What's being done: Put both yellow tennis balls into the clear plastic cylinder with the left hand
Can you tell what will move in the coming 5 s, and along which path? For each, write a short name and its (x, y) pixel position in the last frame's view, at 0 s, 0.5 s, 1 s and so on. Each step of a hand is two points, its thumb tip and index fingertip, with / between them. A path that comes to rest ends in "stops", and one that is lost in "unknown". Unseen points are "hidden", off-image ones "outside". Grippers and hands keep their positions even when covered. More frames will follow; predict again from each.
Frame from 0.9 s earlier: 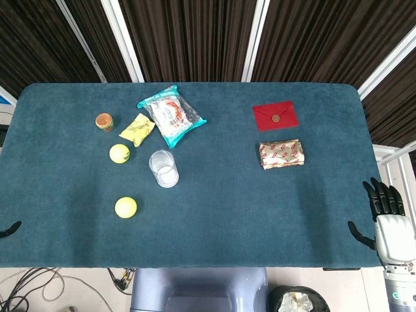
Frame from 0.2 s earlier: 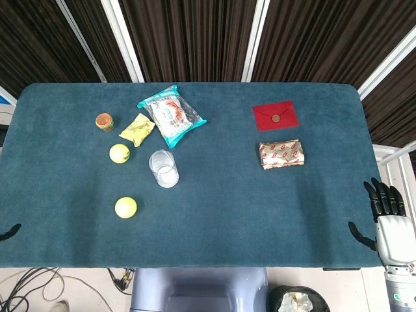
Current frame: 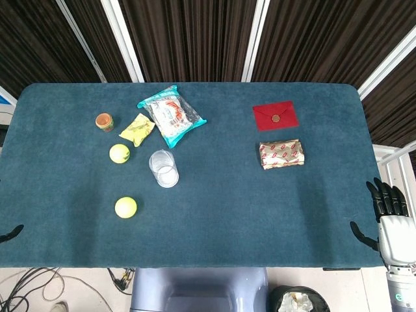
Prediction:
yellow tennis ball: (125, 207) (125, 207) (125, 207) (125, 207) (125, 207) (125, 205) (109, 166) (133, 144) (156, 156) (167, 173) (167, 173)
left robot hand: (23, 226)/(1, 180) (47, 216)/(40, 169) (92, 214)/(103, 171) (115, 222)/(131, 183) (126, 222)/(140, 192) (125, 218)/(135, 197) (114, 179)/(120, 155) (136, 159)/(144, 133) (158, 169)/(167, 146) (159, 177)/(174, 144) (140, 165)/(150, 127)

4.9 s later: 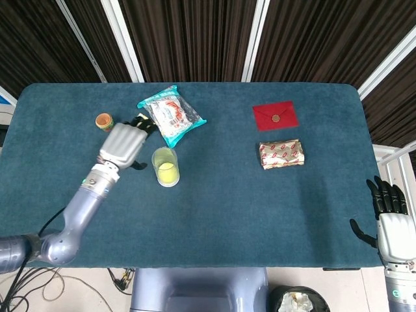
yellow tennis ball: hidden (119, 153) (119, 153) (119, 153) (118, 155) (114, 159) (111, 150) (131, 143) (150, 152) (161, 163) (164, 167)
left robot hand: (147, 165)/(157, 127) (112, 163)/(119, 127) (115, 168)/(122, 134) (122, 171)/(129, 141) (122, 172)/(128, 145) (118, 171)/(123, 149) (116, 161)/(120, 140) (135, 155)/(141, 133) (153, 164)/(162, 141) (156, 172)/(168, 143) (136, 172)/(148, 135)

